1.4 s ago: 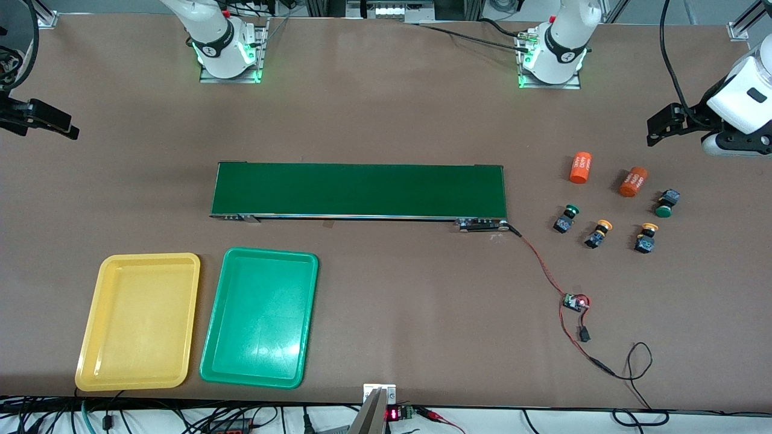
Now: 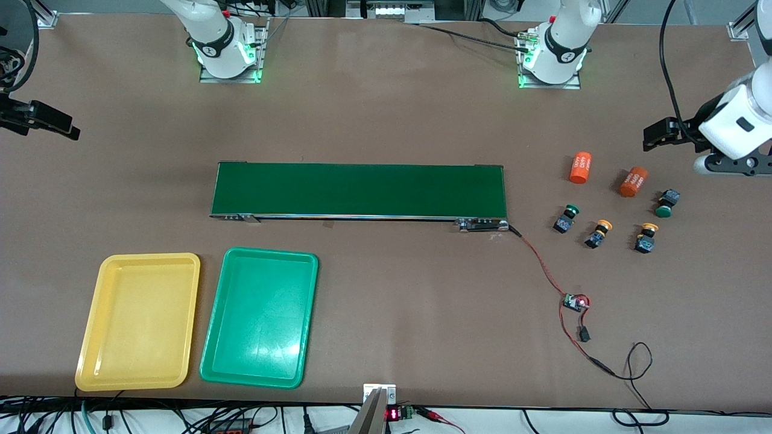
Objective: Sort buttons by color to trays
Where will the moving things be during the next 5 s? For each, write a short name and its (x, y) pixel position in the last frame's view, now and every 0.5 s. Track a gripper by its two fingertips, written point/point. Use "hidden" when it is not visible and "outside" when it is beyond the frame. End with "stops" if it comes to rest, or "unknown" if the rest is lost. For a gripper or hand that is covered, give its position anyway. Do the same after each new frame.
orange cylinder: (633, 181) (633, 181) (633, 181) (633, 182) (632, 184) (637, 190) (649, 198) (638, 200) hidden (490, 187) (479, 186)
robot's left gripper: (645, 147)/(693, 148) (642, 167)/(681, 173) (645, 176)/(680, 183) (632, 173)/(662, 182) (623, 176)/(649, 185) (626, 183)/(642, 189) (659, 187)/(674, 199) (612, 191)/(619, 209) (528, 182)/(529, 200) (492, 180)/(493, 197) (486, 179)/(487, 195)
robot's right gripper: (29, 131)/(76, 136) (35, 135)/(81, 140) (38, 142)/(84, 146) (49, 156)/(94, 160) stops

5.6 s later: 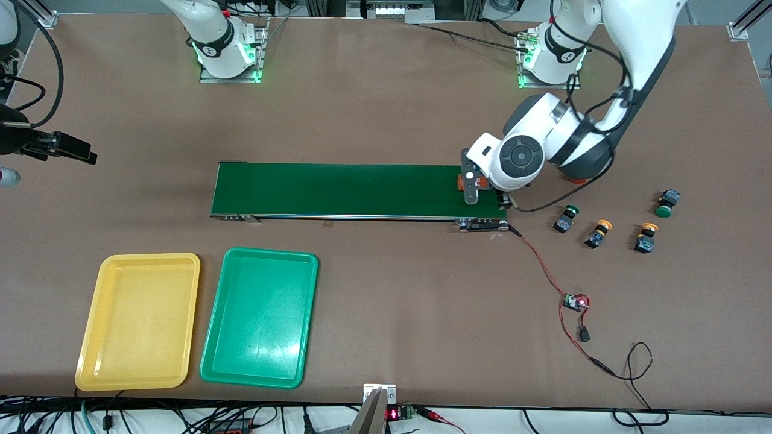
orange cylinder: (473, 183) (467, 183) (461, 186) (453, 188) (447, 188) (440, 188) (433, 188) (426, 188) (419, 188) (413, 188) (406, 188)
robot's left gripper: (496, 163)/(499, 196) (521, 152)/(546, 181) (556, 194)/(597, 204) (560, 205)/(596, 215) (557, 217)/(586, 232) (553, 216)/(581, 232) (554, 216)/(576, 230) (560, 221)/(573, 228) (548, 205)/(562, 212) (489, 188)/(505, 188) (470, 190)/(485, 189)

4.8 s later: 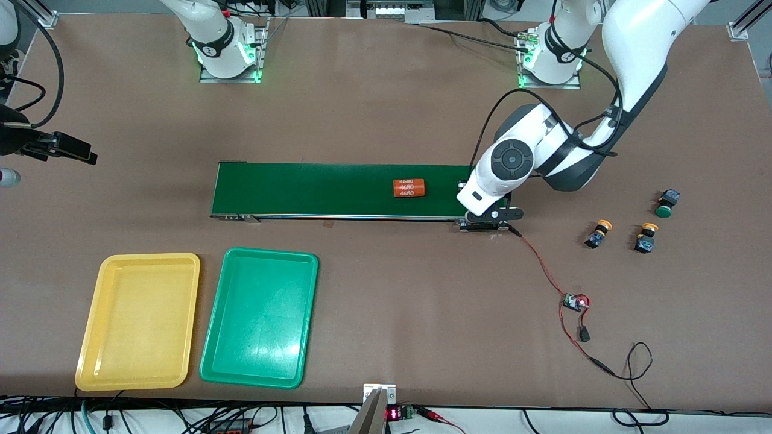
orange cylinder: (409, 188) (402, 188) (394, 188) (387, 188) (380, 187) (373, 187) (365, 187) (359, 187) (351, 187) (344, 187) (337, 187)
green push button: hidden hidden (467, 189) (464, 188) (457, 189) (450, 189) (442, 189) (436, 189) (429, 189) (422, 189) (415, 189)
yellow push button: (598, 234) (598, 234) (598, 234) (598, 234) hidden hidden hidden hidden hidden hidden (564, 213)
robot's left gripper: (473, 190)/(488, 189) (469, 192)/(484, 190) (463, 192)/(492, 189) (469, 198)/(504, 192) (545, 212)/(581, 219) (589, 224)/(623, 241) (588, 226)/(619, 243) (590, 224)/(619, 242) (585, 229)/(604, 243) (590, 233)/(599, 241) (564, 222)/(574, 229)
robot's right gripper: (49, 157)/(93, 160) (49, 157)/(94, 160) (55, 156)/(99, 160) (57, 153)/(101, 157) (75, 143)/(116, 146) (122, 143)/(161, 144) (178, 143)/(217, 144) (209, 143)/(246, 145) (219, 149)/(255, 150) (220, 148)/(256, 150) (229, 147)/(264, 148)

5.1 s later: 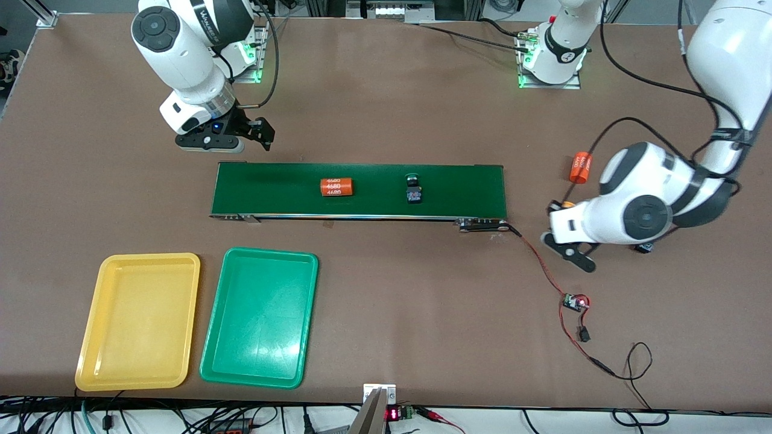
orange cylinder: (337, 187) (329, 187) (322, 187) (315, 187) (307, 187) (300, 186) (293, 186) (286, 186) (279, 186) (271, 186) (264, 186)
green push button: (414, 189) (406, 189) (399, 189) (392, 188) (385, 188) (378, 188) (370, 188) (363, 188) (356, 188) (348, 188) (341, 188)
yellow push button: (564, 213) (504, 192) (476, 185) (468, 187) (461, 187) (453, 187) (446, 187) (439, 186) (432, 186) (424, 186) (417, 186)
robot's left gripper: (557, 219)/(567, 226) (500, 199)/(512, 201) (469, 192)/(480, 192) (464, 197)/(493, 195) (473, 204)/(506, 198) (535, 209)/(571, 207) (565, 212)/(601, 216) (586, 196)/(619, 206) (580, 169)/(612, 180) (562, 159)/(590, 170) (567, 166)/(581, 172)
robot's right gripper: (230, 147)/(266, 148) (261, 149)/(295, 148) (273, 158)/(307, 157) (277, 160)/(311, 158) (274, 162)/(307, 161) (267, 165)/(301, 165) (259, 169)/(293, 169) (259, 170)/(294, 170) (268, 170)/(303, 169) (275, 173)/(309, 172) (271, 176)/(305, 177)

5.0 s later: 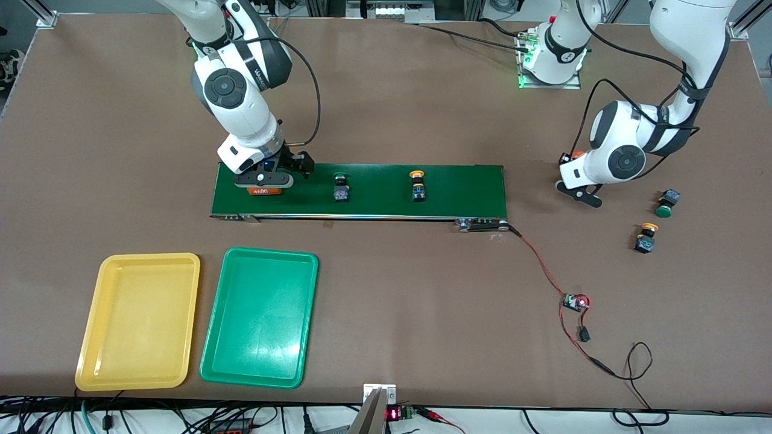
orange cylinder: (264, 186) (257, 186) (250, 186) (242, 186) (235, 186) (229, 185) (222, 184) (213, 186) (207, 187) hidden (179, 201)
orange cylinder: (578, 165) (552, 175) (527, 186) (491, 183) (485, 189) (479, 188) (469, 191) (461, 193) (454, 193) (447, 193) (439, 193)
green push button: (341, 188) (334, 188) (327, 188) (320, 188) (312, 188) (307, 187) hidden hidden hidden hidden (270, 274)
yellow push button: (417, 186) (411, 186) (404, 186) (397, 186) (390, 186) (383, 186) (376, 185) (369, 184) (362, 184) (355, 184) (348, 184)
robot's left gripper: (566, 166)/(581, 172) (571, 181)/(587, 188) (518, 190)/(535, 194) (481, 188)/(497, 192) (483, 184)/(495, 197) (476, 183)/(479, 199) (464, 185)/(466, 204) (464, 179)/(468, 210) (496, 184)/(510, 215) (543, 203)/(575, 224) (602, 225)/(638, 237)
robot's right gripper: (271, 176)/(305, 177) (270, 178)/(304, 178) (280, 177)/(313, 176) (280, 178)/(314, 177) (283, 181)/(316, 179) (284, 186)/(316, 185) (293, 190)/(314, 190) (287, 197)/(302, 197) (236, 226)/(253, 226) (249, 271)/(265, 271) (261, 285)/(275, 284)

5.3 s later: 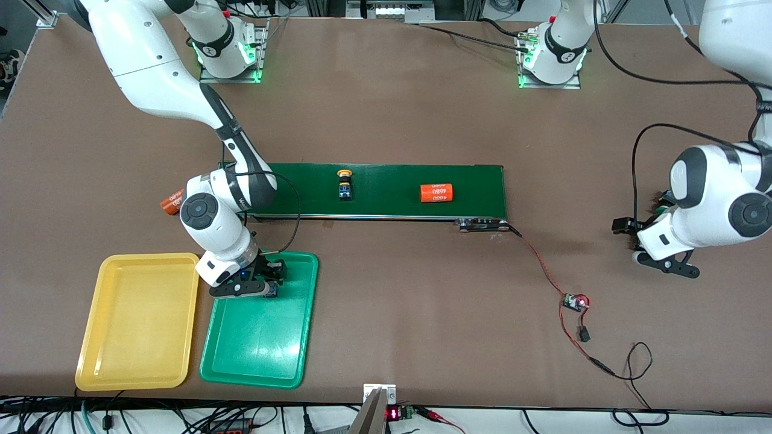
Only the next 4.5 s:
orange cylinder: (435, 193) (428, 193) (422, 193) (415, 193) (407, 193) (399, 191) (392, 190) (384, 184) (377, 183) (370, 186)
yellow push button: (345, 184) (338, 184) (330, 184) (323, 184) (317, 184) hidden hidden hidden (172, 251) (153, 269)
yellow push button: (647, 237) (647, 237) (647, 237) (647, 238) (640, 237) (595, 226) (517, 204) (477, 193) (465, 192) (458, 192)
robot's left gripper: (616, 231)/(651, 240) (628, 230)/(660, 242) (631, 239)/(662, 253) (634, 239)/(655, 249) (632, 240)/(645, 247) (583, 227)/(595, 236) (499, 202)/(513, 207) (463, 199)/(477, 200) (456, 197)/(485, 199) (466, 210)/(502, 211)
robot's right gripper: (256, 286)/(280, 283) (246, 273)/(280, 269) (238, 223)/(273, 221) (281, 188)/(315, 187) (292, 183)/(325, 181) (295, 184)/(326, 182) (301, 188)/(312, 187) (266, 218)/(278, 217) (181, 250)/(194, 250) (142, 275)/(155, 275)

